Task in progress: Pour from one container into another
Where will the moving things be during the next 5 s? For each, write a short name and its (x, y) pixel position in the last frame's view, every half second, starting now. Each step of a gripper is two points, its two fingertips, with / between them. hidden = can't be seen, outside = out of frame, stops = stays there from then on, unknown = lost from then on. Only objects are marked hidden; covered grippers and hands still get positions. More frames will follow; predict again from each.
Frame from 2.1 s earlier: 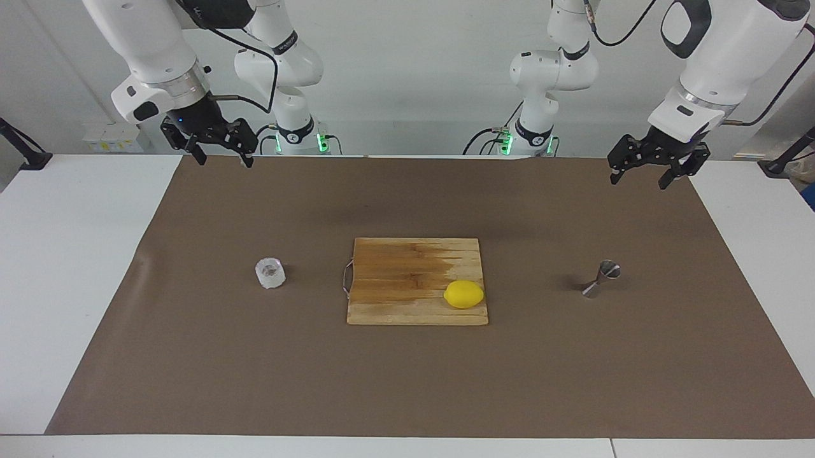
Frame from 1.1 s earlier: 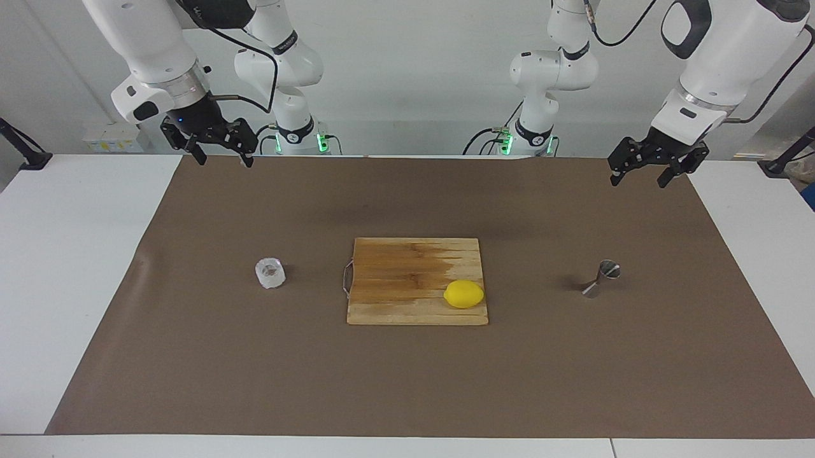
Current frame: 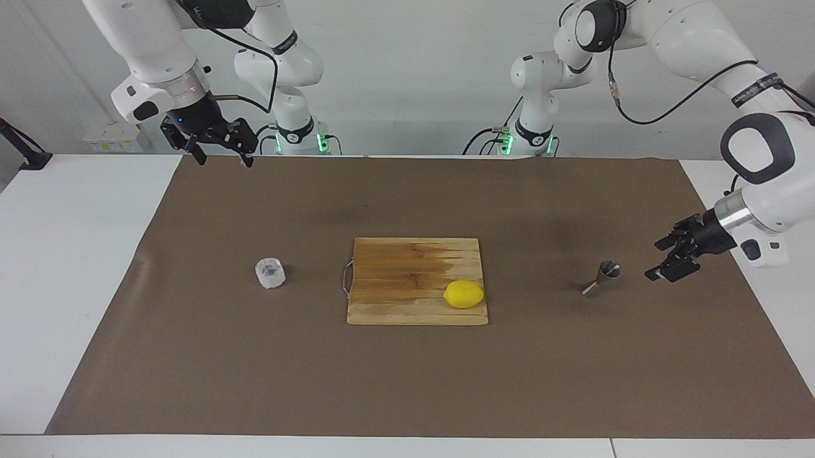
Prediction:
metal jigger: (601, 279) (601, 279) (601, 279) (601, 279) (601, 279) (601, 279) (601, 279) (602, 279) (612, 276) (610, 266) (621, 257)
robot's left gripper: (651, 274)/(660, 247) (664, 310)/(655, 276) (644, 298)/(632, 263) (653, 297)/(636, 262) (651, 305)/(629, 272) (619, 301)/(603, 269) (606, 294)/(589, 264) (605, 292)/(593, 274) (618, 287)/(612, 280) (615, 278)/(608, 271) (624, 269)/(616, 262)

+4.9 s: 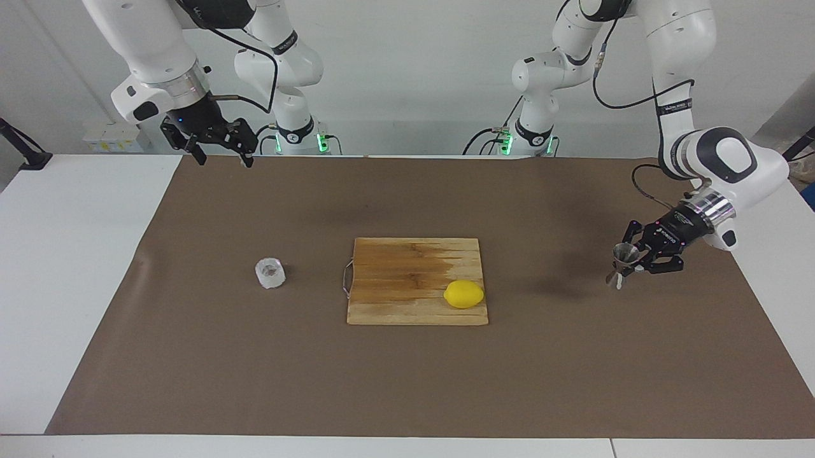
metal jigger: (623, 263) (608, 237) (549, 228) (484, 220) (416, 230) (418, 250) (416, 266) (413, 271) stops
robot's left gripper: (625, 274)/(618, 266) (618, 242)/(610, 234) (571, 225)/(566, 217) (484, 230)/(480, 222) (416, 239)/(414, 231) (419, 259)/(416, 252) (417, 276)/(414, 269) (414, 281)/(411, 274) (416, 285)/(408, 268) (434, 290)/(422, 261) (447, 274)/(448, 252)

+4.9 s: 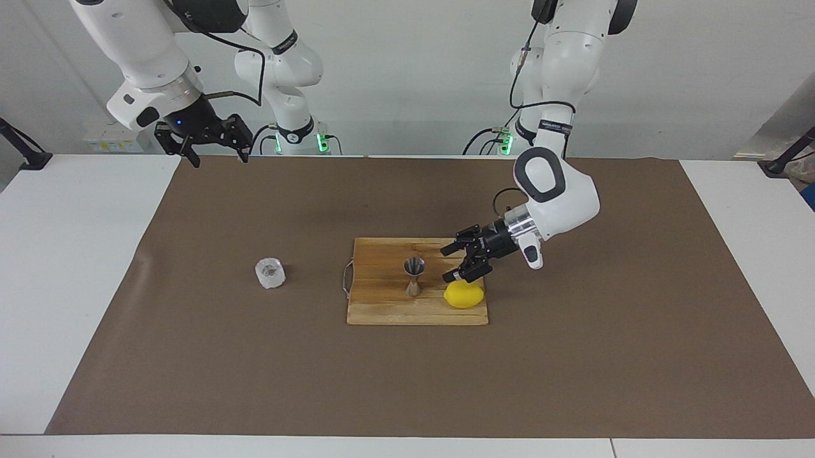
small clear cup: (270, 272) (270, 272) (270, 272) (270, 272) (270, 272) (270, 272) (275, 272) (304, 260) (329, 250) (364, 239) (375, 238)
robot's left gripper: (445, 280)/(442, 255) (459, 260)/(474, 248) (488, 258)/(516, 258) (531, 238)/(568, 239) (599, 211)/(639, 215) (634, 178)/(679, 181) (629, 178)/(674, 183) (625, 177)/(670, 182) (628, 177)/(673, 182) (629, 175)/(673, 180) (626, 182)/(670, 187)
robot's right gripper: (200, 163)/(244, 159) (193, 184)/(233, 160) (202, 219)/(226, 187) (220, 267)/(234, 234) (253, 284)/(262, 253) (268, 288)/(275, 258) (278, 284)/(282, 268) (304, 274)/(311, 255) (337, 261)/(344, 242) (358, 252)/(368, 235) (376, 248)/(385, 232)

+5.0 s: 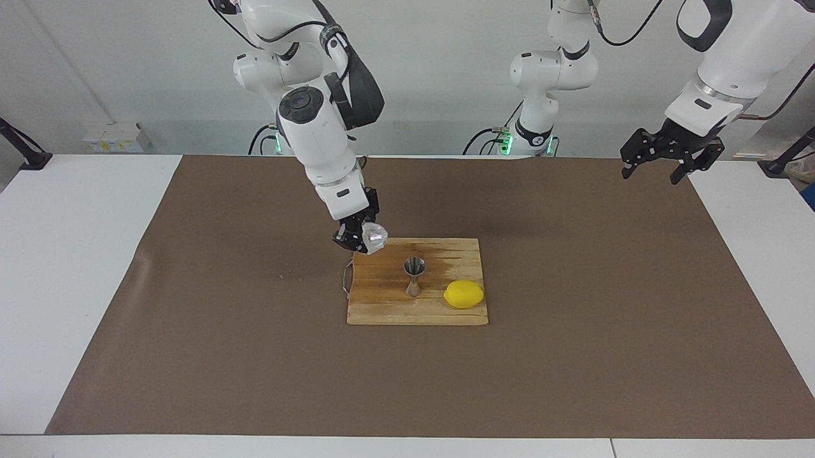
small clear cup: (373, 238) (396, 246) (401, 256) (399, 258) (397, 256) (396, 256) (396, 256) (402, 255) (399, 250) (373, 254) (327, 260)
robot's right gripper: (375, 248)/(384, 232) (386, 258)/(394, 243) (391, 268)/(399, 253) (388, 270)/(395, 255) (392, 266)/(398, 251) (392, 266)/(396, 251) (392, 266)/(396, 251) (398, 266)/(403, 250) (392, 263)/(397, 247) (372, 268)/(377, 250) (304, 274)/(310, 256)

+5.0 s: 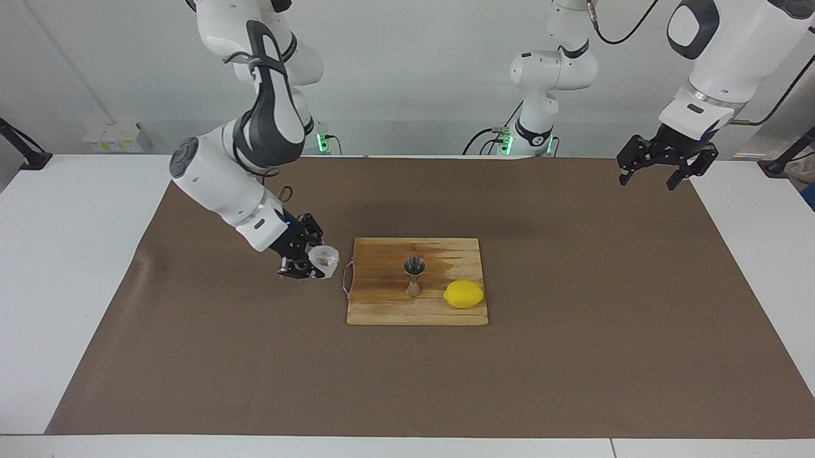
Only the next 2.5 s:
small clear cup: (323, 261) (277, 262) (277, 269) stops
robot's right gripper: (300, 274)/(306, 256) (271, 273)/(277, 257) (279, 286)/(289, 265) (264, 262)/(279, 230) (257, 243)/(285, 217) (232, 219)/(270, 213)

